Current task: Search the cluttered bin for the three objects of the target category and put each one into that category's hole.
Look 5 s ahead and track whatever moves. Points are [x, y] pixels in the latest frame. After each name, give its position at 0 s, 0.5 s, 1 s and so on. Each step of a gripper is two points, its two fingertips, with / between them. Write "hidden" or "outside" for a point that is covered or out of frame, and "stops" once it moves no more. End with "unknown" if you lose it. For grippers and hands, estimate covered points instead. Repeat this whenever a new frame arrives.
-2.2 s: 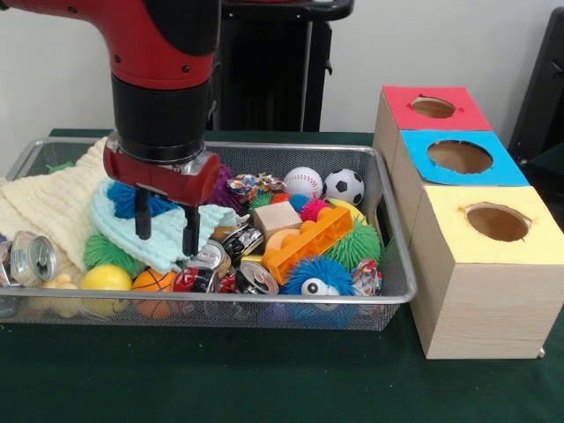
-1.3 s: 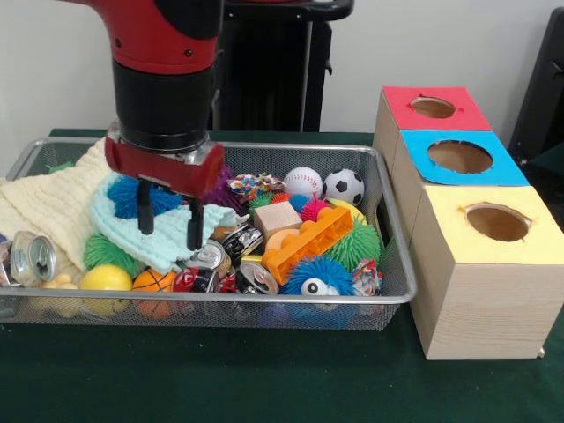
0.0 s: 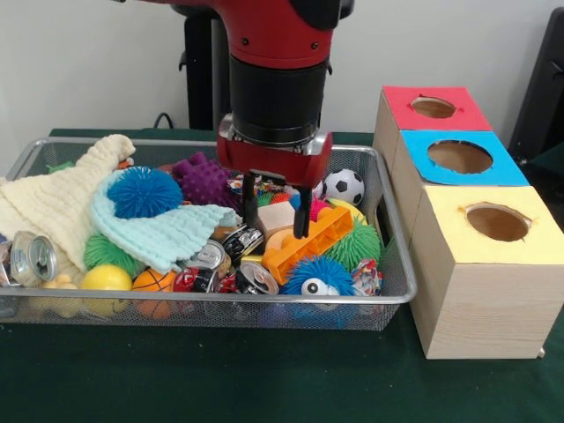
gripper: [287, 234]/[250, 226] [324, 201]/[289, 195] [356, 192]/[323, 188] [361, 203]/[331, 200] [351, 224]/[323, 221] [345, 226]/[318, 222] [342, 227]/[314, 222] [334, 234]/[306, 228] [325, 241]/[298, 235] [313, 241]/[306, 239] [291, 241]/[291, 241]

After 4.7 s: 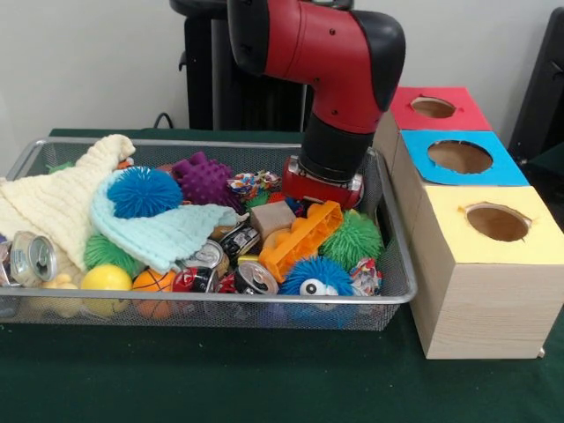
orange toy brick: [301, 240] [297, 244] [290, 240] stops
wooden cube: [272, 222] [266, 221] [241, 219] [246, 216] stops
gripper: [297, 241]/[297, 241] [285, 236]/[285, 236] [261, 208]/[261, 208] [217, 187]/[217, 187] [166, 194]/[166, 194] [176, 193]/[176, 193] [193, 170]/[193, 170] [213, 156]/[213, 156] [245, 156]/[245, 156] [291, 164]/[291, 164] [331, 176]/[325, 175]

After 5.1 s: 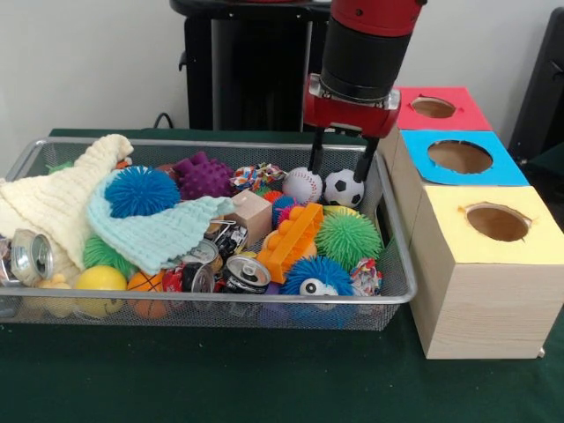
gripper: [336, 177]/[322, 174] [348, 178]/[315, 171] [336, 178]/[303, 170] [334, 186]/[302, 179] [314, 208]/[284, 201] [301, 221]/[273, 214] [297, 229]/[269, 221] [285, 235]/[257, 227] [285, 227]/[256, 219] [293, 207]/[264, 198] [295, 197]/[265, 188]

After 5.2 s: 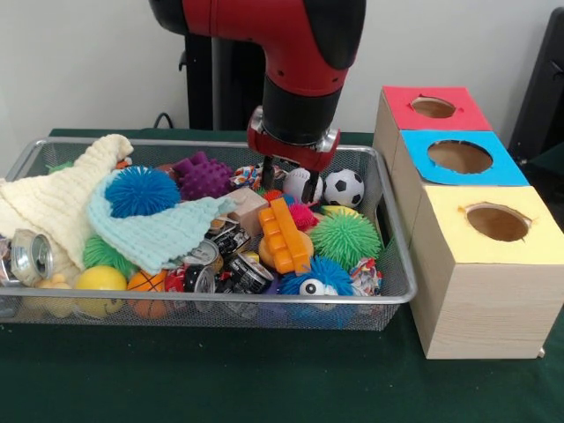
multicolored spiky caterpillar toy: [286, 207] [287, 208] [287, 208] [286, 209] [286, 209] [285, 207] [281, 201] [268, 183] [235, 172] [186, 185] [176, 194]
orange toy brick: [285, 236] [285, 236] [285, 236] [285, 236] [285, 236] [284, 236] [279, 237] [273, 236] [279, 233] stops
gripper: [296, 199]/[267, 190] [299, 205]/[272, 197] [302, 217]/[275, 210] [305, 229]/[278, 222] [291, 226]/[291, 226] [291, 225]/[291, 225] [287, 215]/[287, 215] [273, 179]/[273, 179] [234, 171]/[234, 171] [178, 194]/[177, 194] [187, 204]/[160, 194]

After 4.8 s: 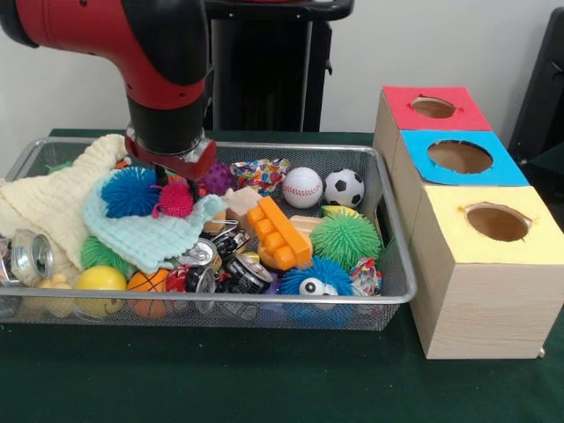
green spiky ball: [345, 239] [345, 239] [345, 239] [345, 239] [345, 239] [345, 239] [346, 243] [347, 248] [347, 251] [346, 250] [339, 239]
gripper: [178, 201]/[167, 197] [193, 202]/[165, 192] [204, 190]/[174, 179] [226, 190]/[196, 180] [277, 195]/[246, 187] [335, 210]/[305, 203] [350, 234]/[320, 228] [349, 247]/[320, 241] [345, 256]/[329, 252] [335, 251]/[335, 251] [333, 227]/[333, 227]

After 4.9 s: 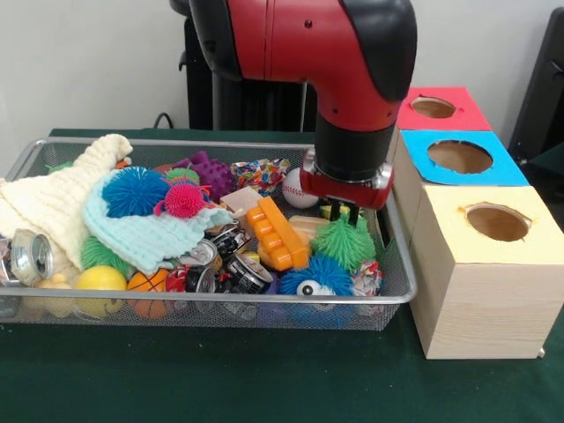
green spiky ball: [344, 244] [319, 220] [260, 202] [181, 179] [171, 184] [205, 179] [244, 172] [265, 171] [280, 168] [301, 164] [316, 166]
multicolored spiky caterpillar toy: [183, 193] [183, 193] [183, 193] hidden [186, 196] [204, 197] [219, 193] [225, 191] stops
wooden cube: [243, 210] [243, 210] [243, 210] [243, 210] [243, 210] [251, 208] [265, 205] [271, 204] stops
colorful crumpled wrapper: [260, 174] [260, 174] [260, 174] [260, 174] [260, 174] [262, 174] hidden hidden [267, 174] [269, 170] [278, 161]
gripper: [335, 235]/[335, 235] [310, 205]/[310, 205] [248, 184]/[248, 184] [175, 163]/[175, 163] [168, 171]/[168, 171] [197, 168]/[197, 168] [245, 164]/[245, 164] [273, 166]/[273, 166] [294, 165]/[294, 165] [320, 164]/[320, 164] [335, 163]/[335, 163]

